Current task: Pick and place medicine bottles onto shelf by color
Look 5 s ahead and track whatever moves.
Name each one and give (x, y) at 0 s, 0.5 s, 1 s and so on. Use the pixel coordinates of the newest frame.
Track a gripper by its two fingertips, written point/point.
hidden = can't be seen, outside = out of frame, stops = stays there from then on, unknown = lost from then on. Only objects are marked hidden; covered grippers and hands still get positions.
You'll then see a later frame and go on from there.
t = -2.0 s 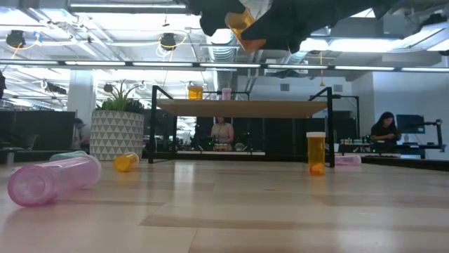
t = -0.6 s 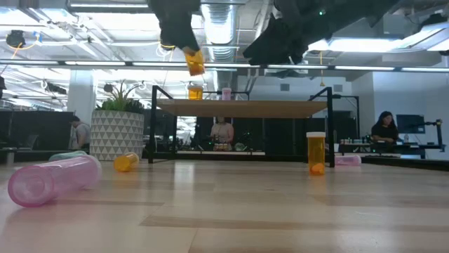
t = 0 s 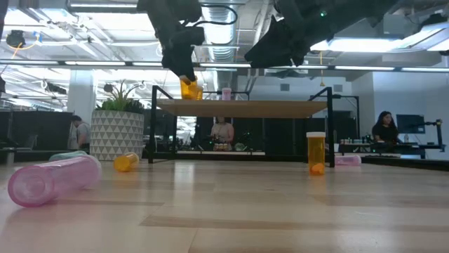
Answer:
robot's left gripper: (189, 85)/(192, 82) (191, 85)/(194, 81) (196, 82)/(199, 78) (202, 61)/(206, 57) (200, 18)/(201, 10) (190, 17)/(187, 5) (194, 8)/outside (188, 10)/outside stops
robot's right gripper: (247, 59)/(253, 67) (247, 60)/(253, 68) (247, 60)/(253, 68) (258, 53)/(262, 62) (308, 48)/(311, 58) (322, 59)/(326, 68) (332, 92)/(346, 99) (336, 99)/(350, 106) (347, 119)/(365, 124) (341, 132)/(359, 138) (345, 140)/(363, 144)

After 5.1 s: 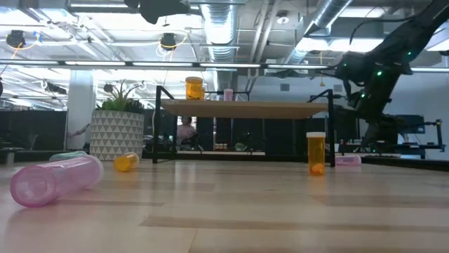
pink pill bottle with white cap: (347, 160) (347, 161) (366, 162) stops
robot's right gripper: (343, 143)/(361, 147) (342, 154)/(355, 155) (356, 156)/(369, 157) (361, 125)/(374, 128) (341, 102)/(349, 108) (325, 118)/(333, 122) (315, 116)/(323, 119) (313, 115)/(321, 119) (323, 117)/(334, 124) (367, 122)/(371, 126) (376, 150)/(391, 148)

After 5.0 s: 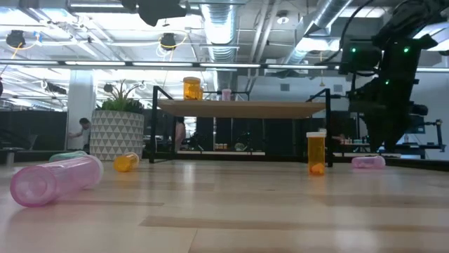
pink pill bottle with white cap: (368, 162) (368, 162) (376, 163) (386, 164) (383, 165) stops
robot's left gripper: (186, 13)/(179, 2) (186, 14)/(179, 3) (185, 14)/(179, 4) (186, 14)/(179, 2) (186, 13)/(180, 1) (186, 14)/(179, 2) (171, 6)/outside outside outside outside outside
robot's right gripper: (376, 150)/(391, 148) (368, 145)/(387, 143) (371, 159)/(389, 156) (370, 161)/(389, 161) (370, 140)/(388, 146) (379, 148)/(401, 153) (381, 141)/(401, 148) (368, 137)/(394, 148) (368, 157)/(403, 167) (364, 166)/(397, 172) (376, 166)/(390, 168)

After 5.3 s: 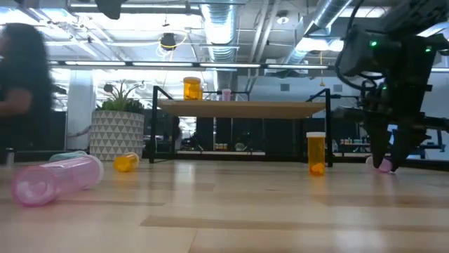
pink pill bottle with white cap: (380, 164) (347, 124) (300, 67) (279, 41) (272, 32) (268, 33) (267, 34) (264, 37) (242, 52) (227, 84) (226, 93)
robot's left gripper: outside outside (217, 8)/outside (253, 21)/outside (265, 28)/(264, 5) (265, 30)/(264, 13) (263, 29)/(263, 21) (262, 30)/(262, 23) (239, 44)/(241, 41) (226, 77)/(229, 75) (225, 87)/(228, 85)
robot's right gripper: (381, 167)/(394, 168) (348, 128)/(357, 132) (300, 75)/(306, 79) (282, 53)/(286, 56) (275, 45)/(278, 48) (271, 47)/(274, 50) (270, 47)/(274, 50) (270, 47)/(274, 51) (271, 51)/(279, 54) (272, 55)/(280, 57) (273, 55)/(280, 58)

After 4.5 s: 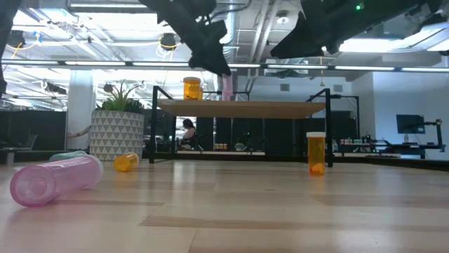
pink pill bottle with white cap: (227, 84) (226, 93) stops
robot's left gripper: (226, 77)/(229, 75) (225, 87)/(228, 85) (224, 87)/(227, 86) (224, 87)/(227, 86) (223, 87)/(228, 86) (225, 81)/(231, 79) (222, 38)/(225, 32) (175, 20)/(173, 2) (139, 33)/(128, 10) (108, 77)/(102, 48) (73, 120)/(78, 93)
robot's right gripper: (272, 55)/(280, 57) (273, 55)/(280, 58) (273, 55)/(280, 58) (273, 55)/(280, 58) (273, 55)/(280, 58) (273, 55)/(280, 58) (273, 56)/(280, 58) (277, 34)/(284, 40) outside/(289, 5) outside outside

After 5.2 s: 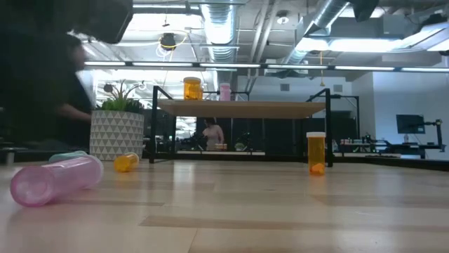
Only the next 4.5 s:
pink pill bottle with white cap: (57, 181) (57, 181) (134, 181) (166, 181) (176, 182) (179, 183) (180, 184) (181, 181) (180, 179) (178, 178)
robot's left gripper: (38, 138)/(44, 111) (47, 165)/(63, 150) (58, 178)/(77, 166) (128, 133)/(142, 110) (119, 112)/(103, 94) (148, 187)/(138, 204) (172, 180)/(186, 180) (141, 199)/(146, 208) (131, 204)/(133, 214) (125, 184)/(124, 189)

